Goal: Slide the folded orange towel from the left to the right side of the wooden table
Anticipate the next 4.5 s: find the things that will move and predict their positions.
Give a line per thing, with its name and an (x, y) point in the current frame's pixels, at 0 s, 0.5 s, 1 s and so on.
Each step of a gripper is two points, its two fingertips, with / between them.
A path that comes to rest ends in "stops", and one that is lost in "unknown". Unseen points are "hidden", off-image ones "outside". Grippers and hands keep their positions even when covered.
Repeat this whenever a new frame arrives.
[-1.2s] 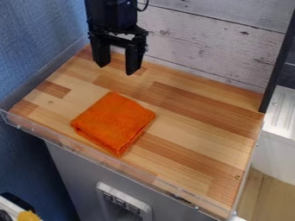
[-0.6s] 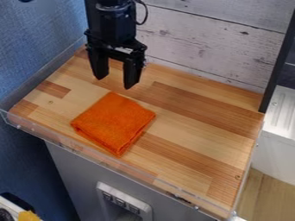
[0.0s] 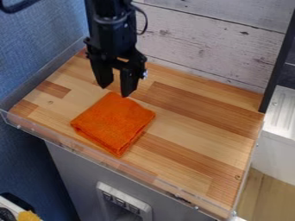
folded orange towel: (114, 122) (114, 122) (120, 123) (136, 123) (152, 124) (177, 123) (195, 126) (201, 130) (203, 133) (203, 133)
black robot gripper: (104, 88)/(125, 97) (109, 108)/(115, 111) (115, 120)/(120, 122) (131, 126)/(136, 128) (147, 132)/(153, 134) (174, 132)/(180, 134) (192, 135)/(199, 137) (185, 126)/(202, 131) (165, 106)/(199, 116) (153, 95)/(185, 104)

